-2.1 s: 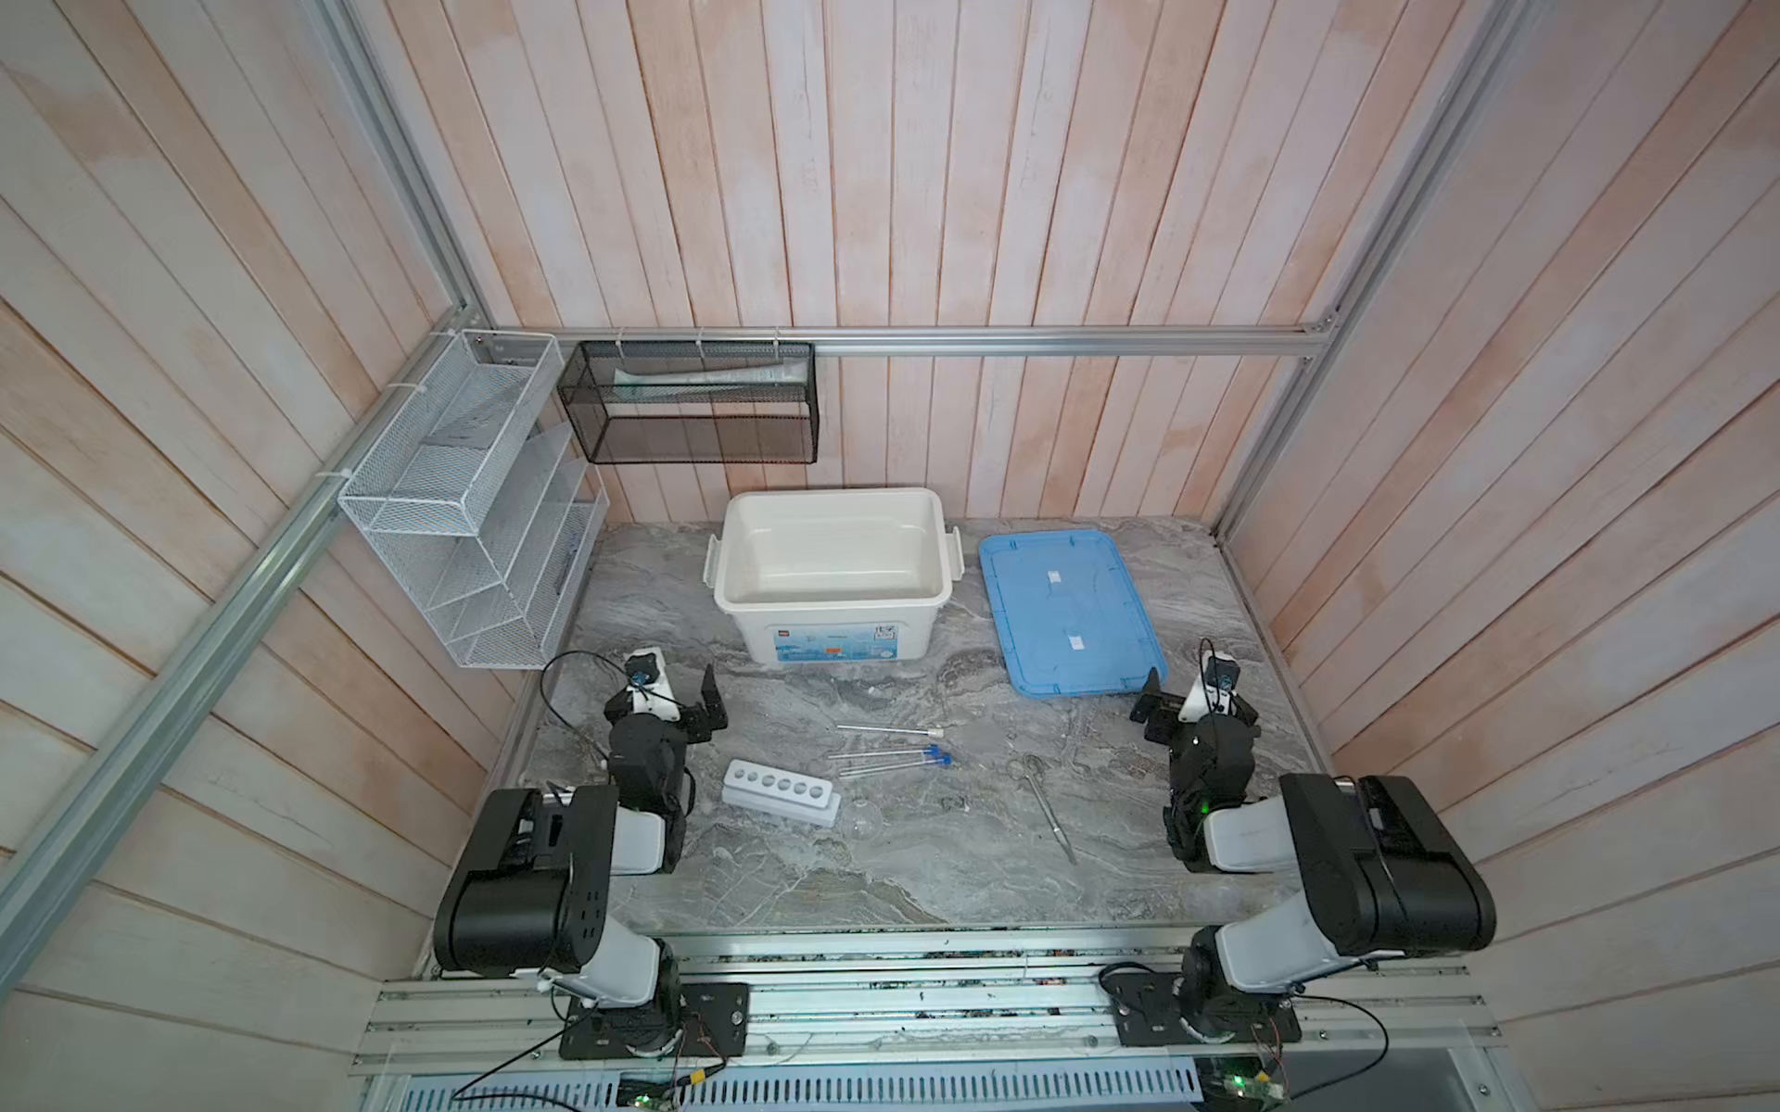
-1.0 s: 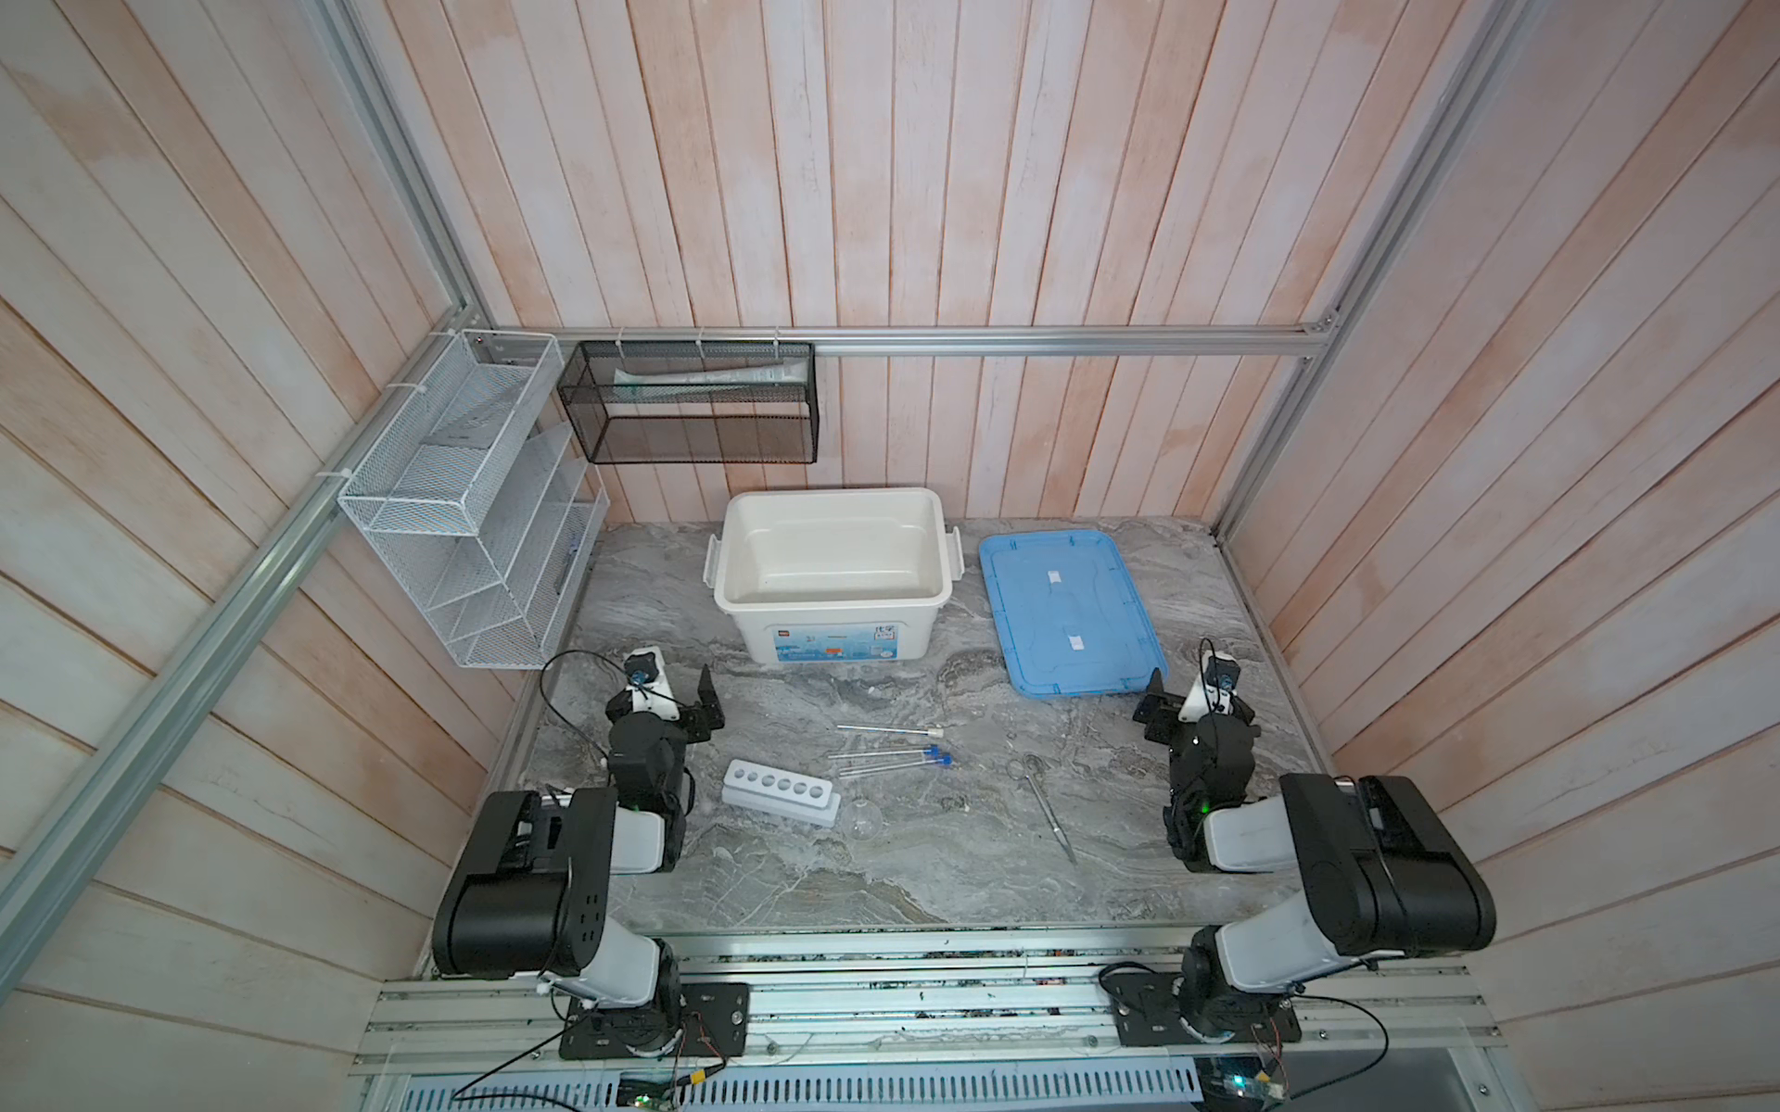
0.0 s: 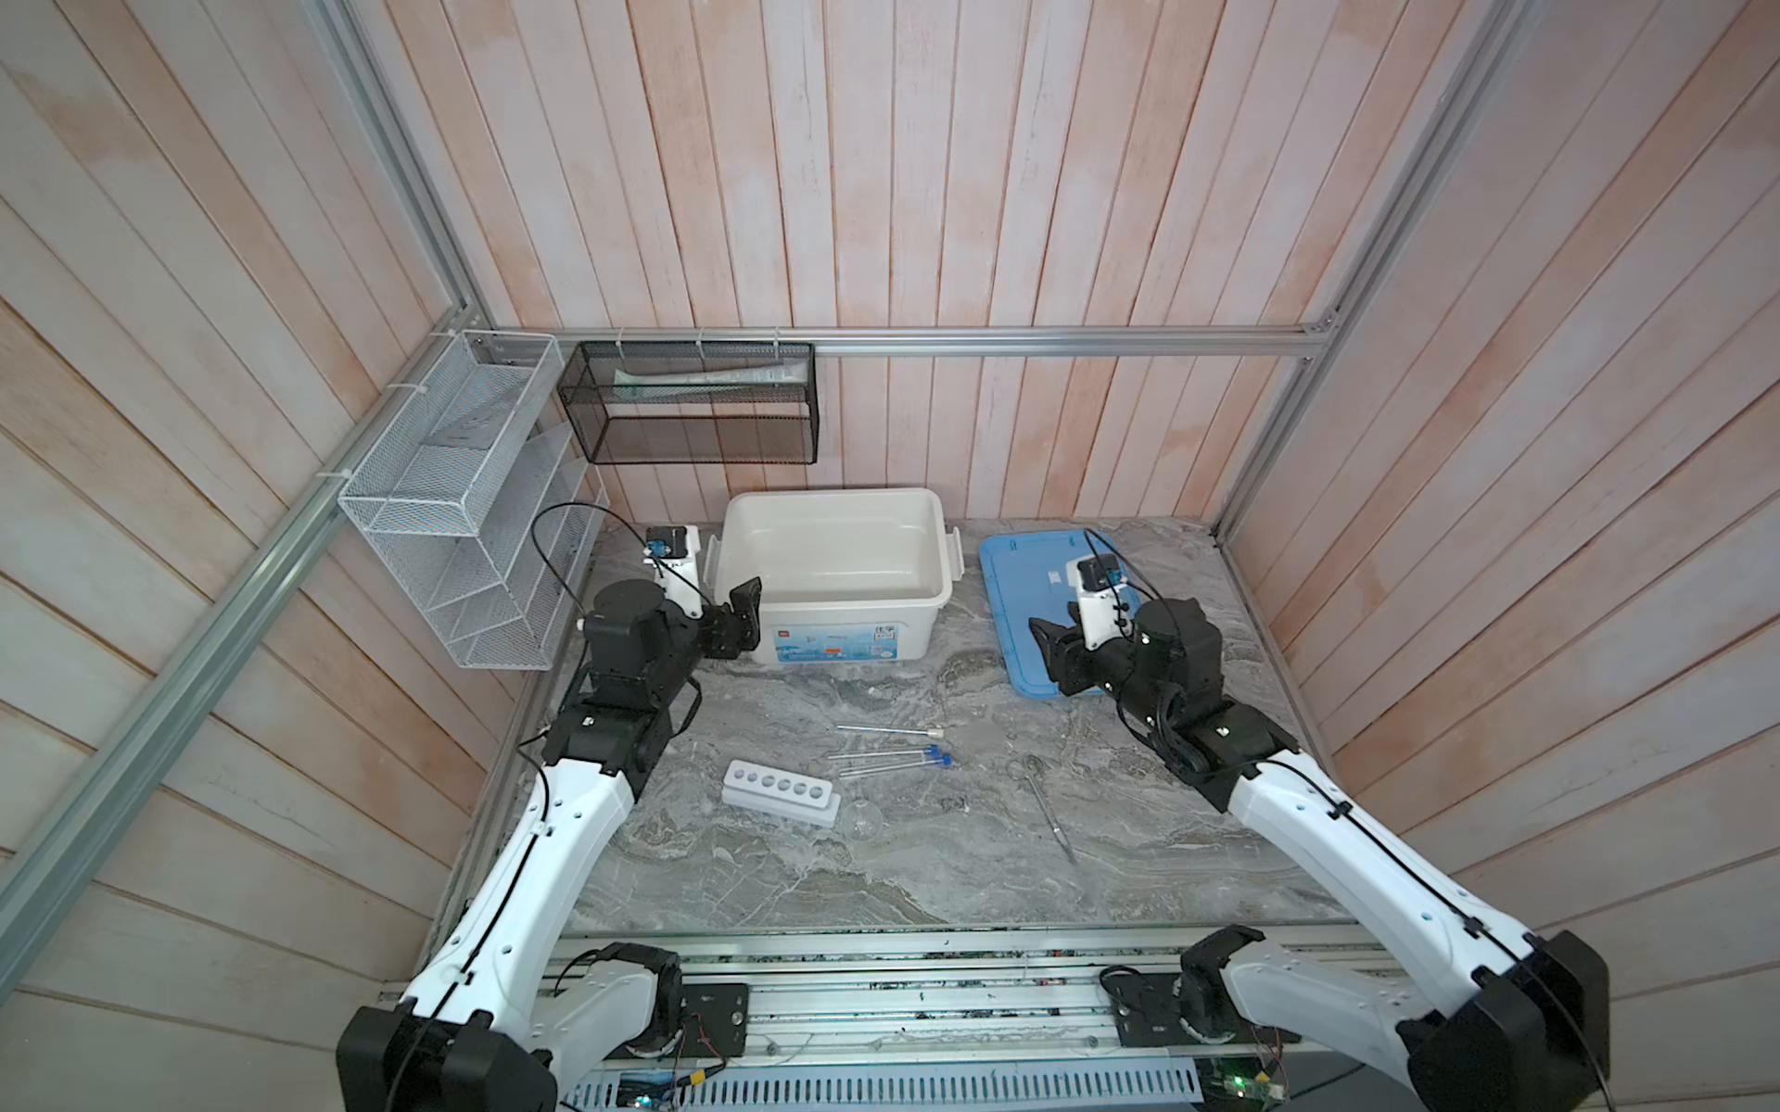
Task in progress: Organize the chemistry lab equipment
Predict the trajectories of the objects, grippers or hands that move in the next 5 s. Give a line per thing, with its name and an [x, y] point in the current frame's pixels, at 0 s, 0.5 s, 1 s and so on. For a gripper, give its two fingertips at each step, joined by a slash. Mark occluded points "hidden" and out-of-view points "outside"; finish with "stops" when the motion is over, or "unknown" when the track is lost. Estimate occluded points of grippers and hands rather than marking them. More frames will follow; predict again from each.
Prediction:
test tube with white stopper: [890, 731] [890, 731] [890, 731] [890, 731] [890, 732] [890, 736] [891, 722] [898, 678] [911, 673] [906, 697] [896, 708]
robot's left gripper: [694, 581]/[758, 584] [725, 651]/[783, 665] [723, 665]/[780, 678] [724, 666]/[781, 679] [725, 666]/[782, 680] [728, 665]/[784, 679] [729, 665]/[785, 679] [740, 671]/[798, 692] [784, 666]/[821, 712] [821, 658]/[835, 695] [836, 678]/[840, 713]
robot's right gripper: [1033, 621]/[1068, 607] [914, 696]/[926, 680] [900, 720]/[907, 707] [907, 728]/[913, 715] [911, 738]/[917, 725] [910, 738]/[914, 728] [912, 735]/[916, 727] [924, 696]/[927, 687] [943, 695]/[947, 685] [933, 718]/[936, 708] [919, 723]/[922, 713]

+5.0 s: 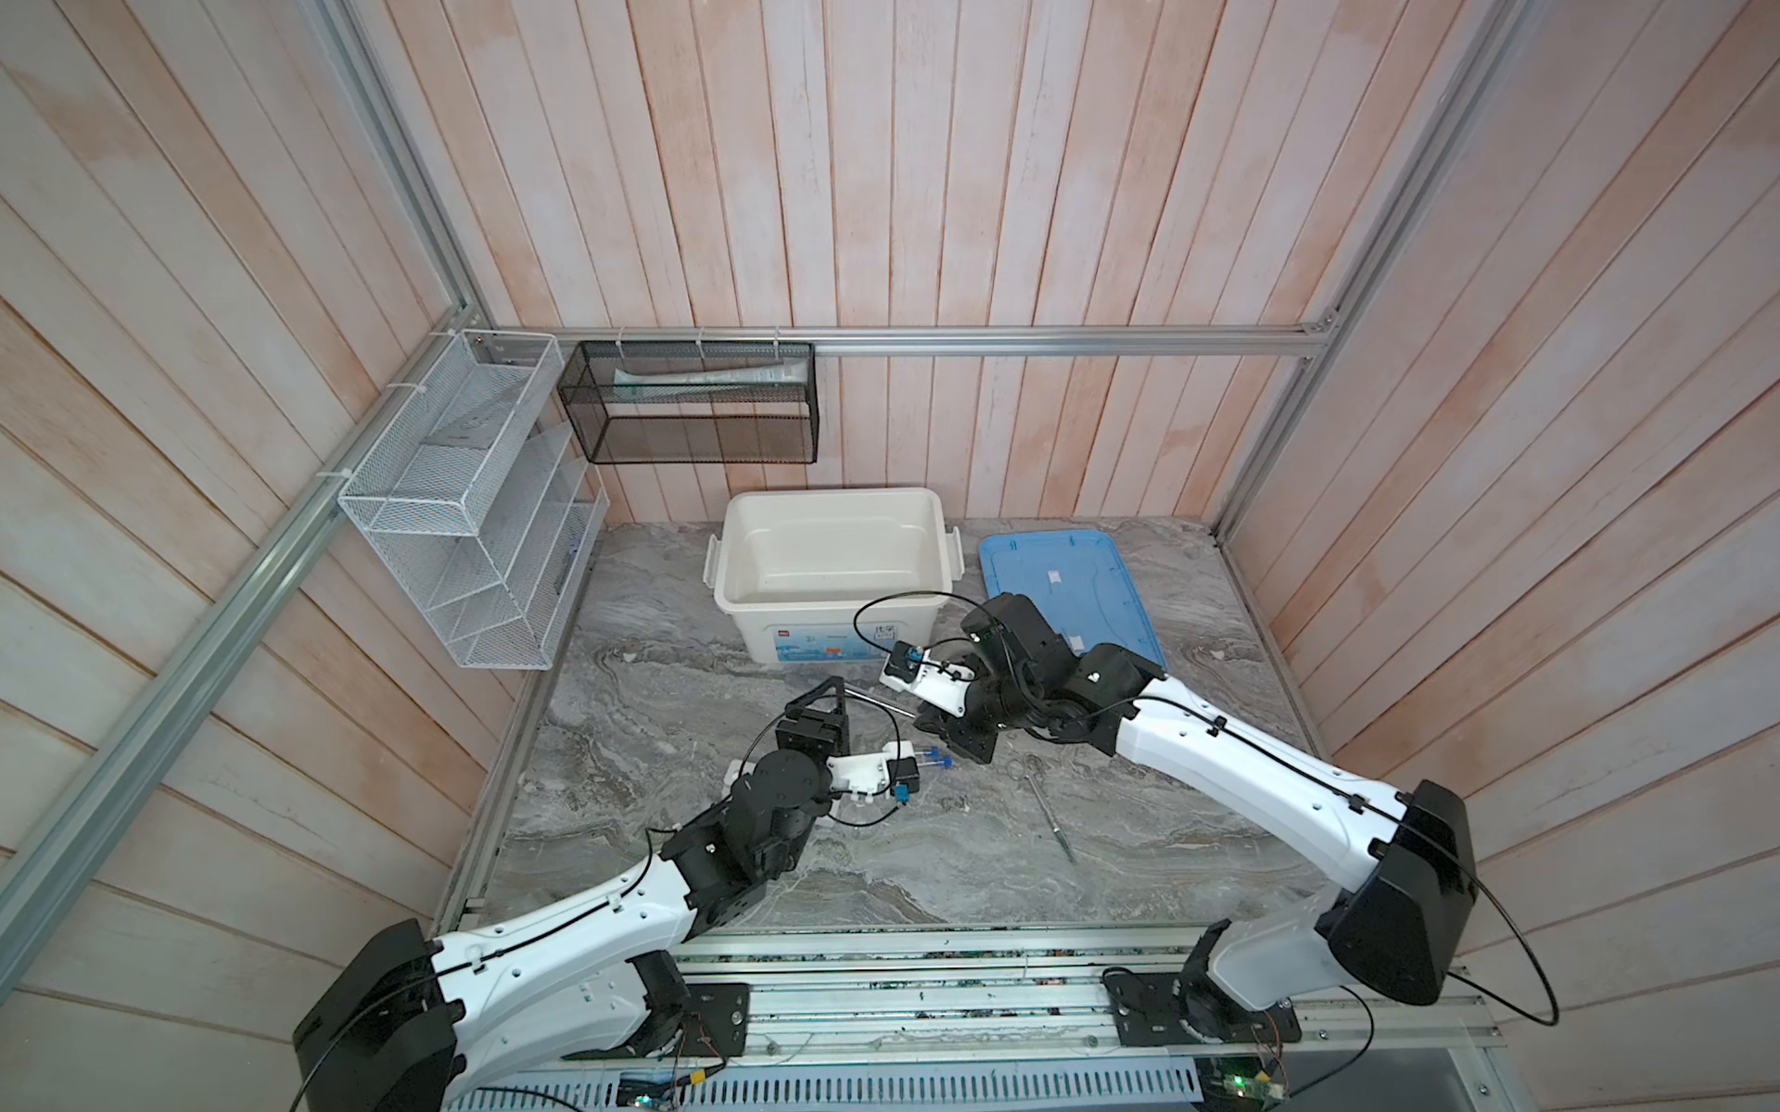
test tube with white stopper: [896, 709] [893, 716] [894, 721] [895, 725] [885, 718] [849, 682] [860, 693] [868, 697] [865, 692] [859, 689] [804, 726]
robot's left gripper: [838, 679]/[841, 714] [850, 695]/[850, 721] [848, 710]/[848, 718] [850, 713]/[851, 722] [858, 726]/[865, 734] [852, 713]/[861, 720] [867, 727]/[874, 735] [875, 735]/[882, 743] [872, 733]/[879, 741] [826, 701]/[864, 741] [592, 678]/[668, 657]
robot's right gripper: [918, 724]/[921, 715] [911, 732]/[913, 722] [905, 743]/[907, 732] [908, 737]/[914, 716] [1018, 615]/[1039, 591] [944, 665]/[957, 643] [887, 679]/[895, 654] [876, 679]/[880, 661] [872, 677]/[874, 666] [864, 662]/[867, 653] [786, 711]/[790, 702]

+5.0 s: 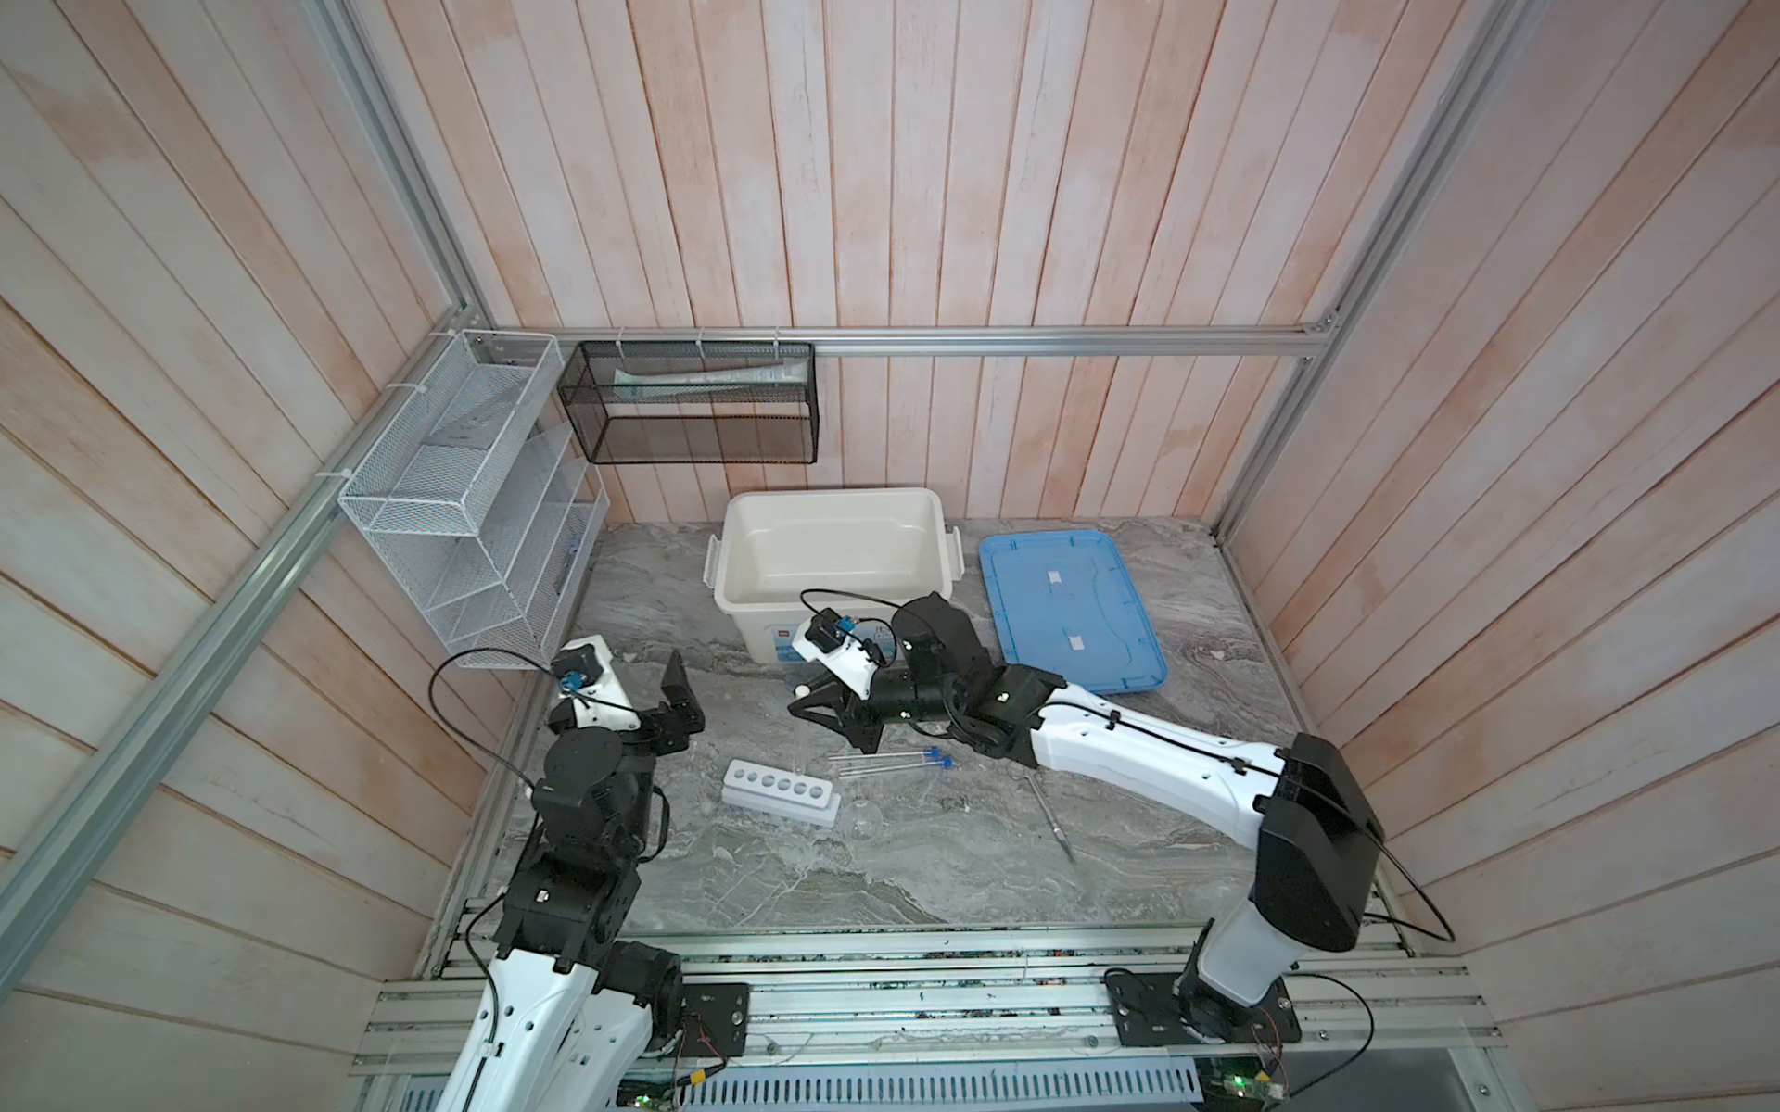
test tube with white stopper: [807, 726] [773, 737] [766, 739] [761, 744] [762, 754] stops
robot's left gripper: [601, 674]/[677, 656] [585, 684]/[659, 659] [589, 684]/[664, 660] [591, 681]/[666, 660] [593, 680]/[669, 660] [594, 680]/[670, 660] [595, 680]/[671, 660] [595, 679]/[671, 660] [604, 671]/[682, 659] [676, 626]/[748, 648] [859, 664]/[889, 711]
robot's right gripper: [790, 707]/[794, 698] [754, 720]/[758, 710] [750, 724]/[754, 715] [743, 729]/[747, 719] [746, 736]/[750, 726] [752, 745]/[756, 735] [747, 747]/[751, 737] [744, 746]/[747, 737] [750, 756]/[758, 734] [850, 678]/[861, 656] [993, 655]/[1009, 639]

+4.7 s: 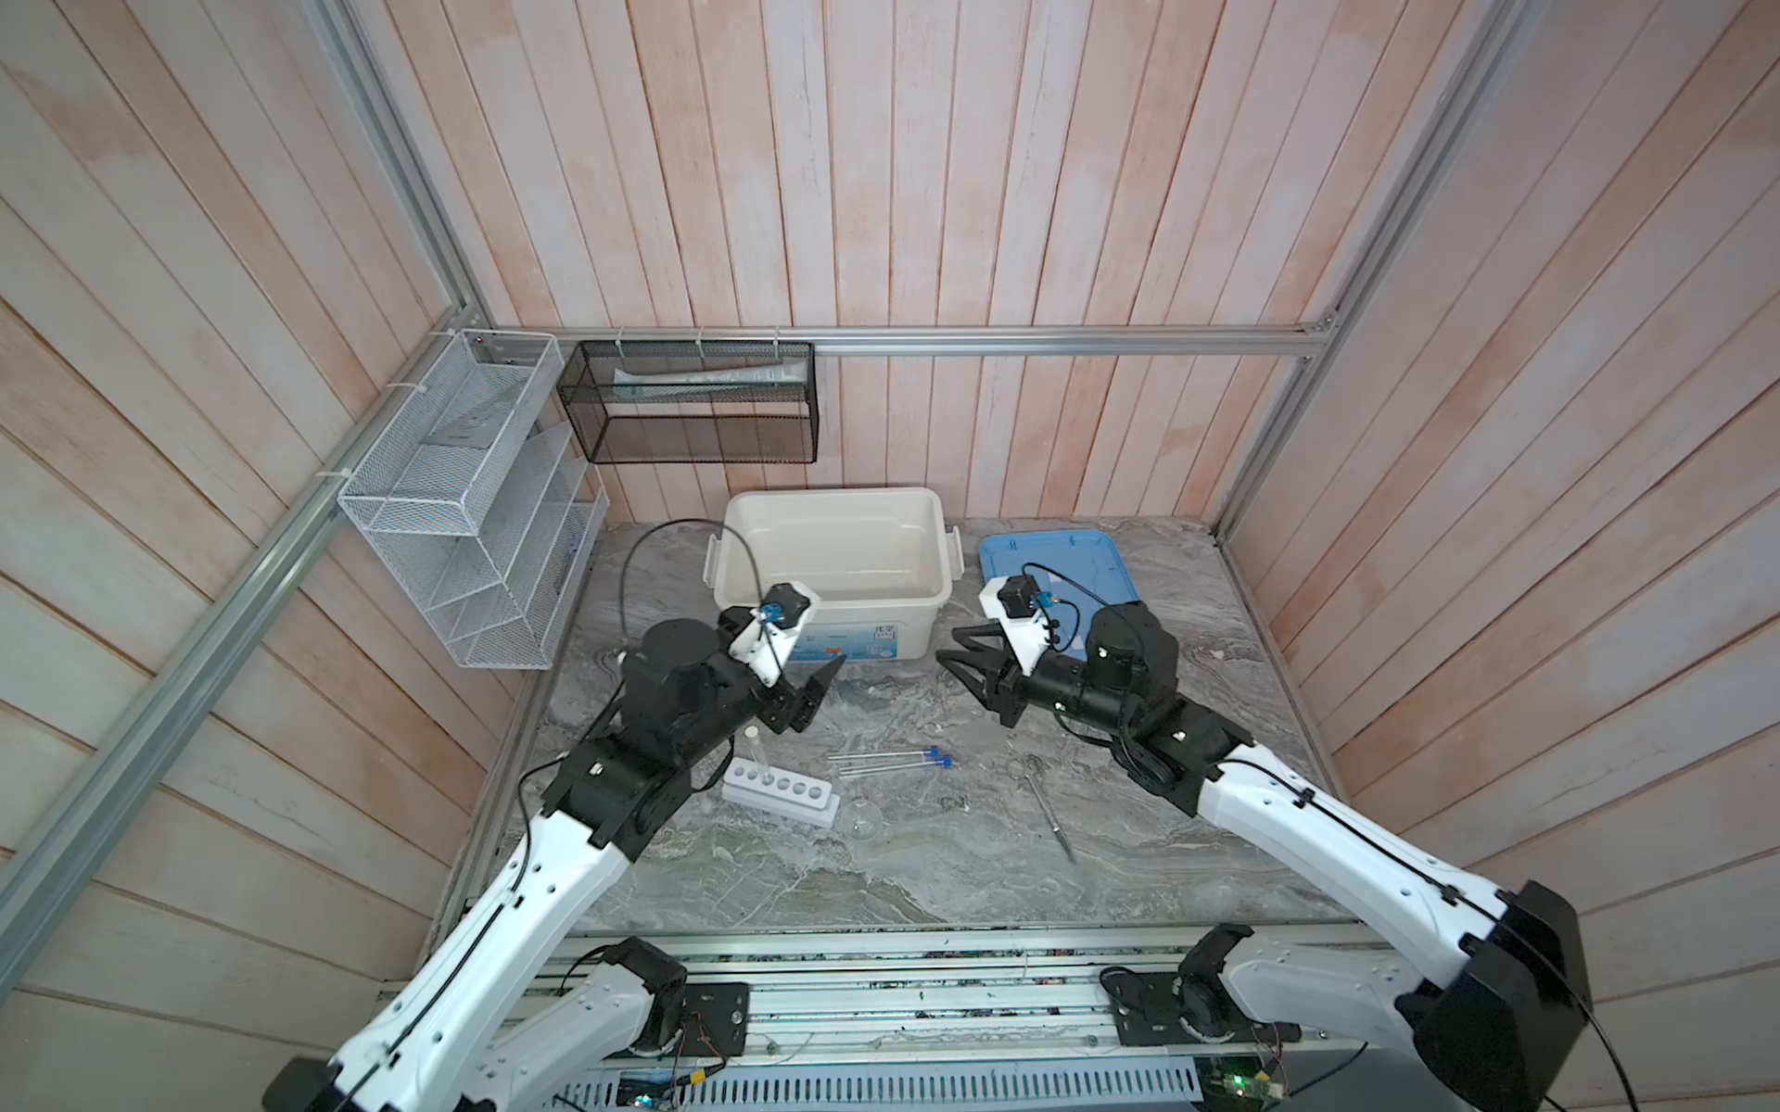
test tube with blue cap: [887, 753] [887, 753] [887, 753] [887, 753] [887, 753] [887, 753] [887, 753] [887, 750] [887, 747] [885, 733] [877, 689]
robot's left gripper: [786, 614]/[841, 659] [868, 695]/[888, 743] [871, 716]/[883, 756] [870, 723]/[879, 757] [872, 723]/[881, 756] [872, 728]/[881, 759] [876, 732]/[882, 756] [878, 737]/[883, 756] [882, 742]/[885, 755] [884, 744]/[886, 754] [886, 716]/[888, 725]
robot's right gripper: [938, 654]/[952, 635] [1020, 656]/[1037, 641] [1034, 655]/[1050, 643] [1035, 656]/[1050, 644] [1035, 658]/[1050, 646] [1035, 659]/[1050, 647] [1036, 660]/[1051, 648] [1038, 658]/[1052, 647] stops

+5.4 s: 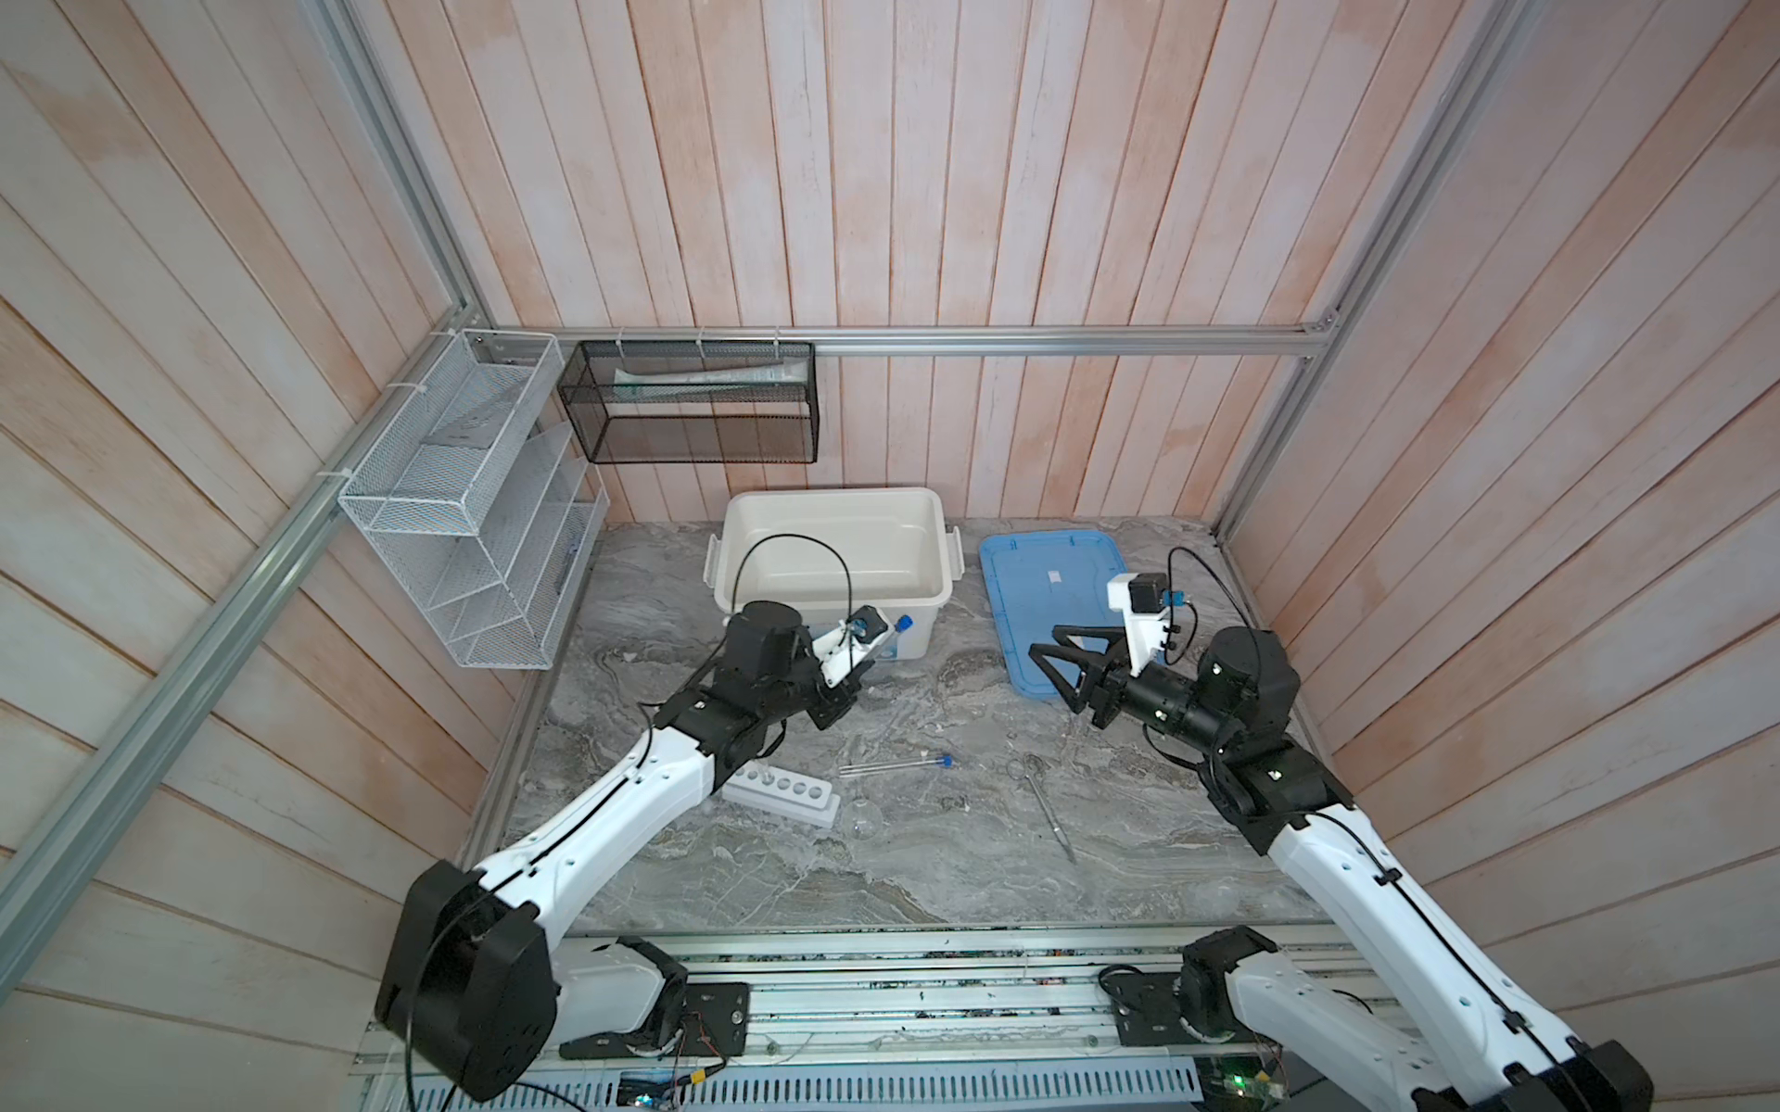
test tube with blue cap: [871, 656] [852, 660] [854, 671] [854, 673] [857, 670] [839, 682] [814, 704] [793, 723] [781, 736] stops
robot's left gripper: [864, 655]/[871, 665] [857, 673]/[863, 682] [865, 679]/[870, 688] [866, 680]/[871, 690] [861, 671]/[874, 696] [774, 613]/[818, 641] [631, 581]/[690, 579] stops
robot's right gripper: [1032, 647]/[1052, 631] [907, 655]/[922, 628] [877, 653]/[889, 631] [874, 649]/[880, 636] [873, 646]/[877, 639] [856, 638]/[862, 630] [795, 686]/[800, 678] [774, 703]/[779, 695] [769, 713]/[775, 705] stops

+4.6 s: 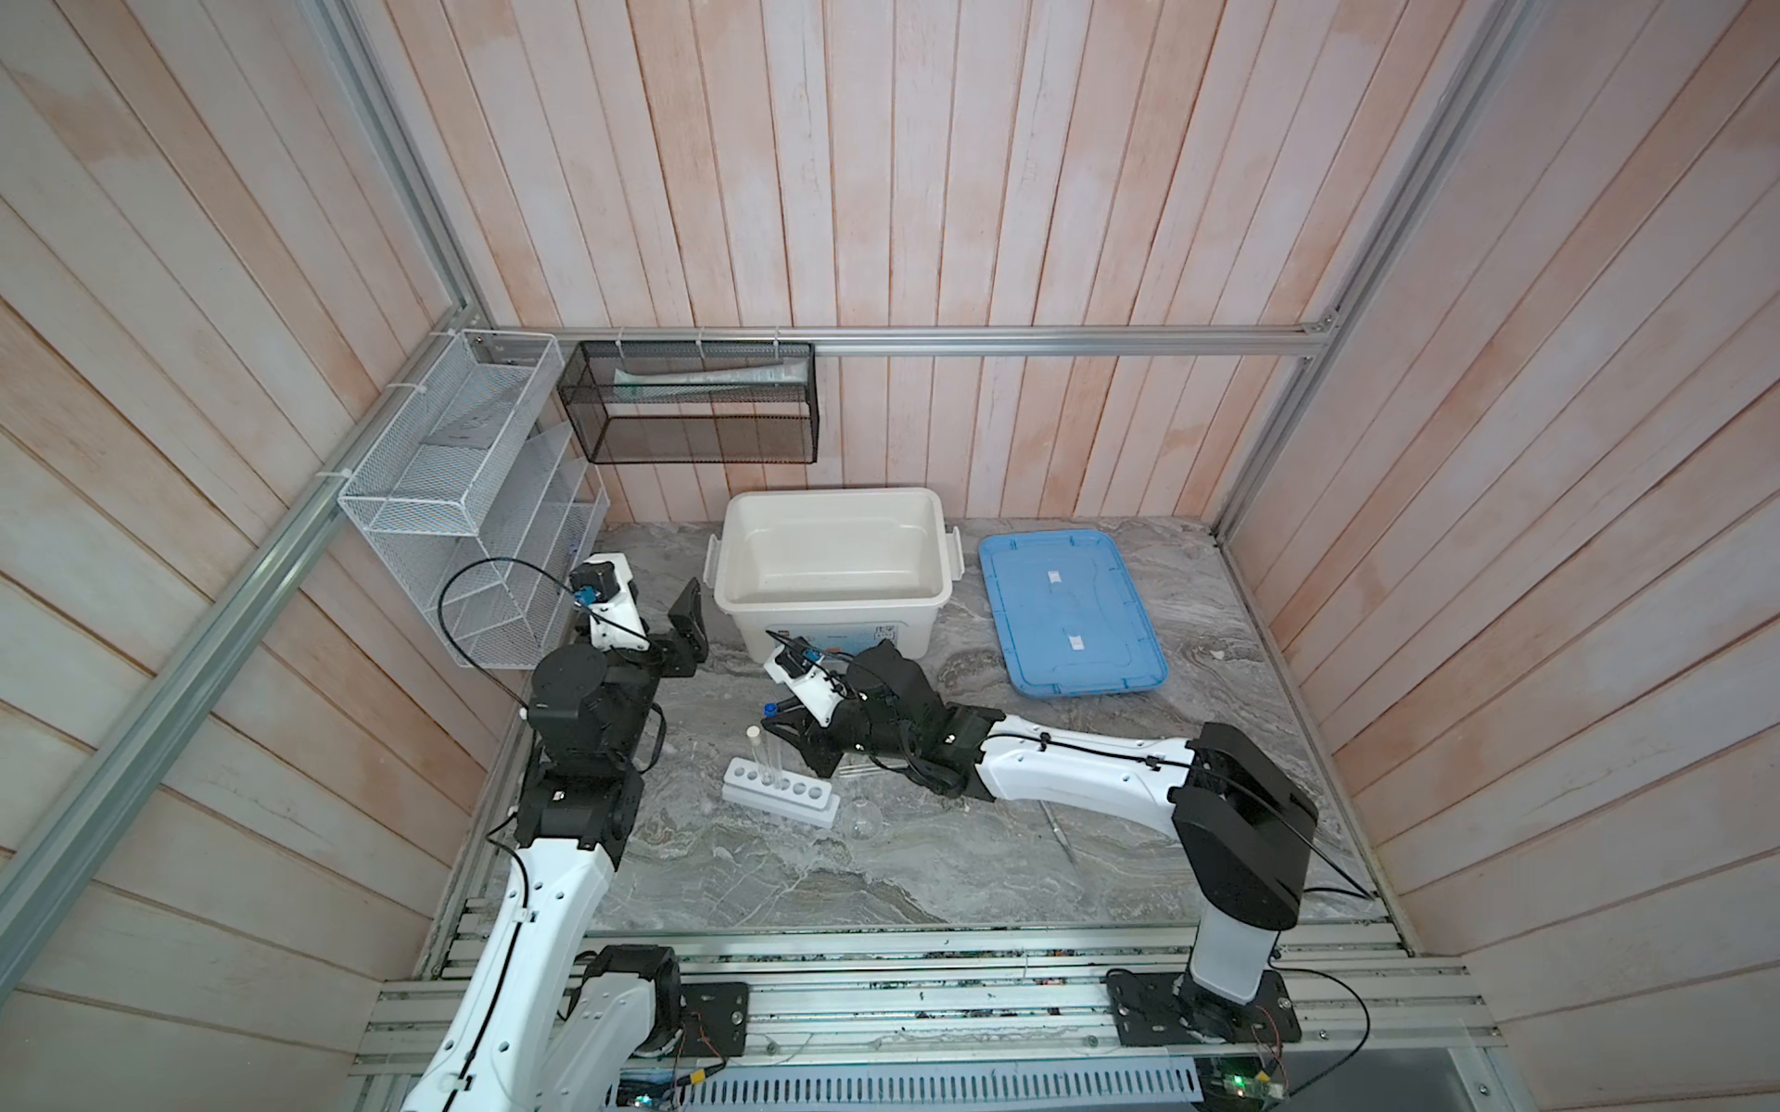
robot's left gripper: [635, 585]/[694, 583] [636, 585]/[695, 583] [637, 585]/[696, 583] [640, 585]/[699, 584] [645, 585]/[704, 586] [741, 586]/[793, 612] [883, 681]/[903, 728] [884, 710]/[894, 752] [888, 738]/[896, 779] [890, 748]/[896, 786] [891, 757]/[896, 786]
robot's right gripper: [763, 722]/[769, 714] [765, 722]/[770, 714] [767, 730]/[772, 722] [766, 742]/[772, 734] [764, 750]/[776, 731] [832, 690]/[849, 662] [1004, 652]/[1029, 633] [1025, 669]/[1050, 653] stops

